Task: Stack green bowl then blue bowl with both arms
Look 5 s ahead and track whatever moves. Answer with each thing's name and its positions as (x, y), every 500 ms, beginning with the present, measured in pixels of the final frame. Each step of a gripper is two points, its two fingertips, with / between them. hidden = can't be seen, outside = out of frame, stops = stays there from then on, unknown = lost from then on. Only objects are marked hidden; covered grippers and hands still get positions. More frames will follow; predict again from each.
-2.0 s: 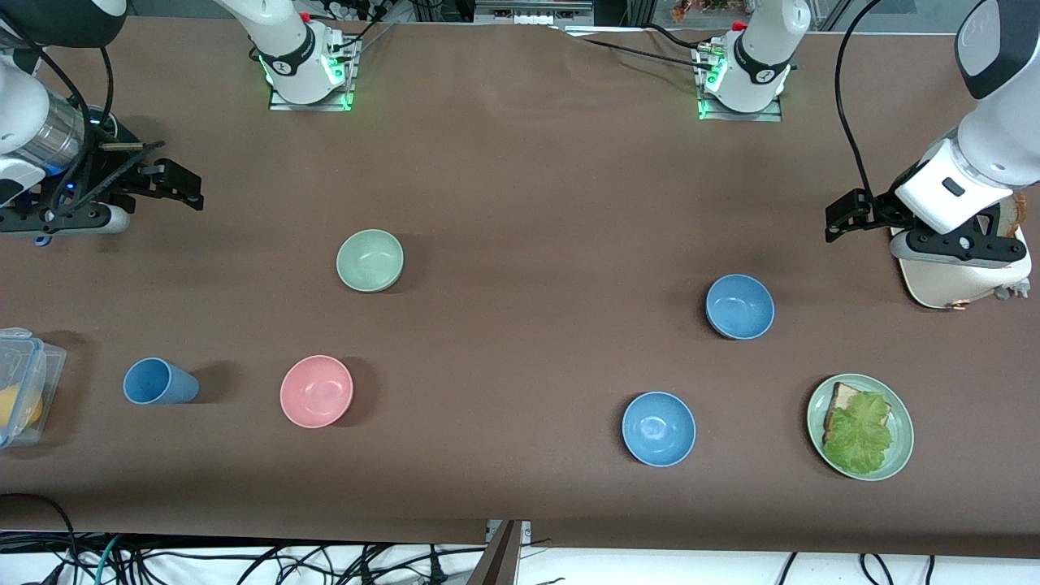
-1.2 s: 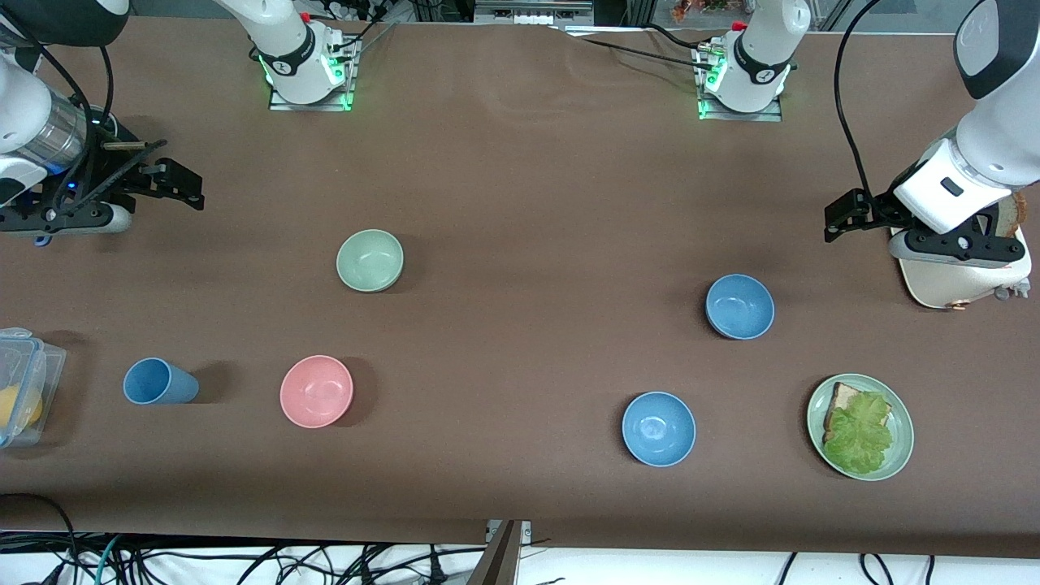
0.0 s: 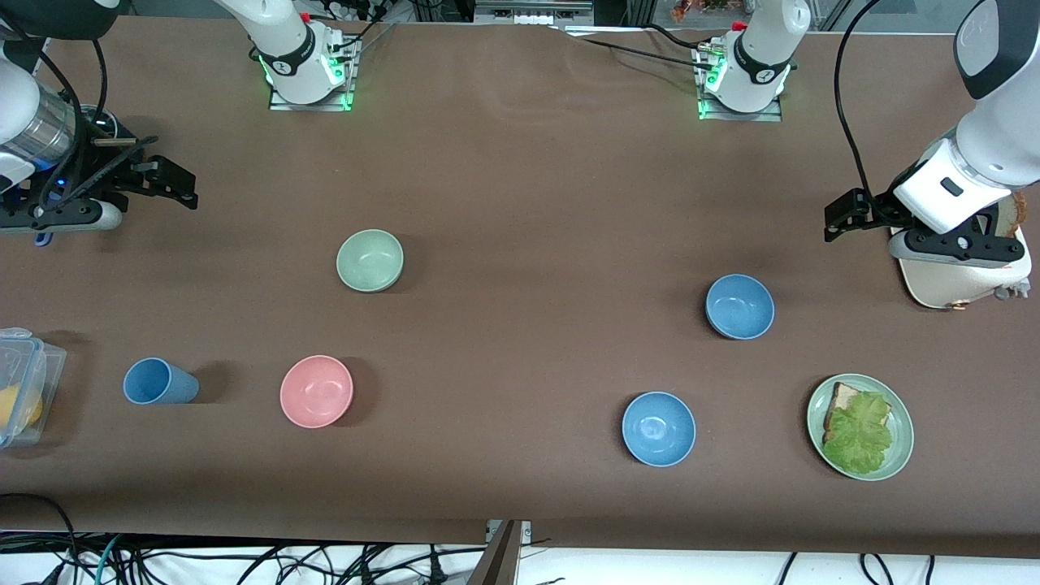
green bowl: (369, 260) (369, 260) (369, 260) (369, 260) (369, 260) (369, 260) (369, 260) (388, 261) (476, 253) (538, 261) (535, 260)
robot's right gripper: (130, 206)/(193, 203) (132, 206)/(195, 203) (133, 206)/(195, 203) (193, 237)/(249, 233) (278, 267)/(324, 262) (312, 265)/(354, 262) (326, 264)/(356, 262) (355, 263)/(357, 263) (443, 248)/(444, 248) (506, 248)/(510, 250) (469, 260)/(501, 273)

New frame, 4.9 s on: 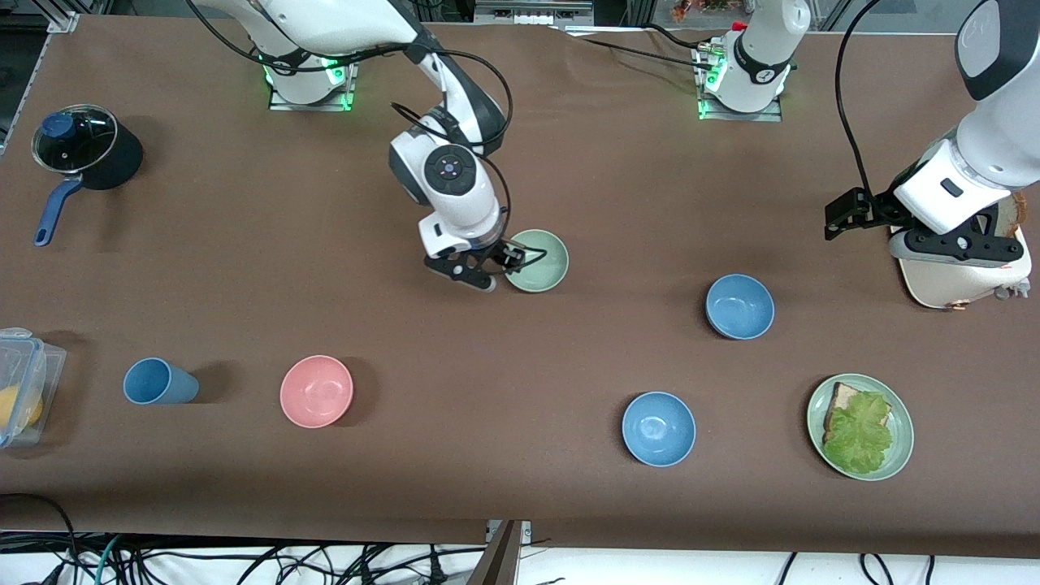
blue bowl: (739, 307) (739, 307) (739, 307) (739, 306) (737, 303) (736, 300) (709, 288) (605, 251) (546, 243) (531, 248) (529, 252)
robot's left gripper: (829, 234)/(890, 240) (823, 229)/(882, 236) (800, 247)/(852, 257) (763, 289)/(805, 305) (754, 308)/(785, 322) (766, 316)/(769, 317) (748, 305)/(750, 307) (656, 273)/(659, 274) (573, 248)/(575, 249) (555, 255)/(557, 256) (557, 259)/(562, 261)
robot's right gripper: (482, 258)/(509, 269) (345, 270)/(395, 282) (218, 230)/(274, 239) (195, 222)/(251, 230) (192, 227)/(247, 232) (183, 228)/(238, 234) (139, 218)/(195, 225) (127, 219)/(184, 225) stops

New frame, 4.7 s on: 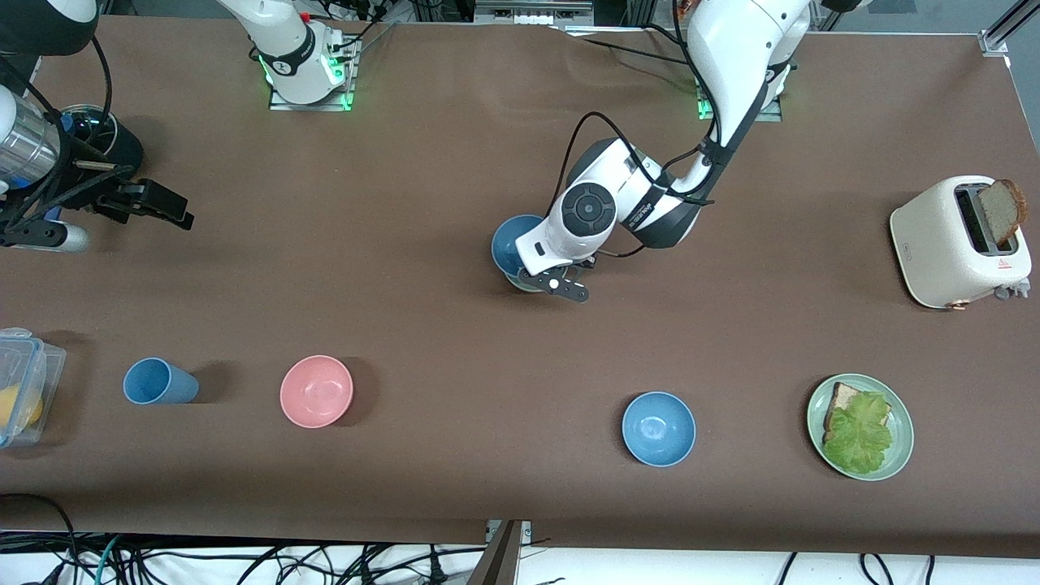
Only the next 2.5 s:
robot's left gripper: (555, 256)/(558, 257) (552, 258)/(568, 263) (567, 266)/(612, 278) (661, 261)/(712, 276) (752, 230)/(812, 248) (825, 242)/(888, 250)

